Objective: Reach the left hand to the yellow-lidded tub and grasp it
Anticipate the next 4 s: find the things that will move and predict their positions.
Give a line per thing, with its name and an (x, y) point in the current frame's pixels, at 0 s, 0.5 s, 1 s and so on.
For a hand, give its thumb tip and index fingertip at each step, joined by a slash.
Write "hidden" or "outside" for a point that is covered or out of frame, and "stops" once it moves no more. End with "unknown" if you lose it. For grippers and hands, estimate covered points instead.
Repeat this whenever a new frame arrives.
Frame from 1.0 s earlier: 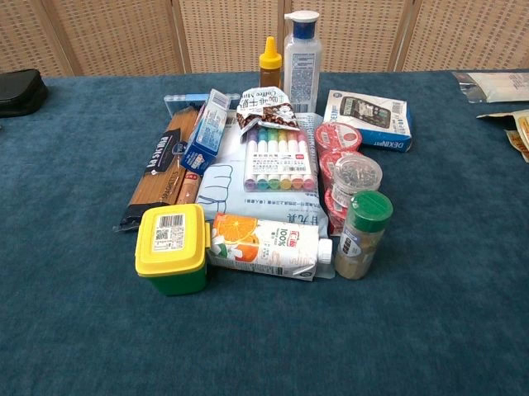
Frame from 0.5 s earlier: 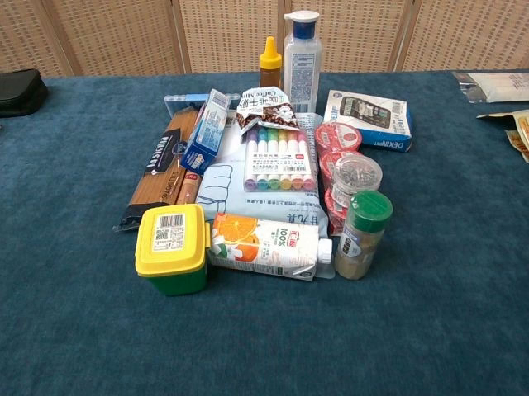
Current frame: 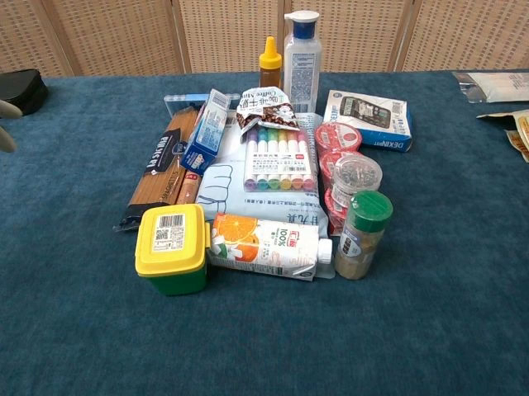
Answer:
green tub with yellow lid: (172, 249) (172, 249) (172, 249) (172, 249) (172, 249) (173, 248) (170, 228) (147, 148) (122, 65)
five-fingered robot hand: (0, 241)/(14, 148) (24, 245)/(106, 149) (85, 267)/(171, 170) (114, 284)/(199, 191) (150, 298)/(232, 207) (160, 291)/(228, 215) (163, 268)/(217, 199) (143, 188)/(191, 111) (119, 107)/(165, 19)

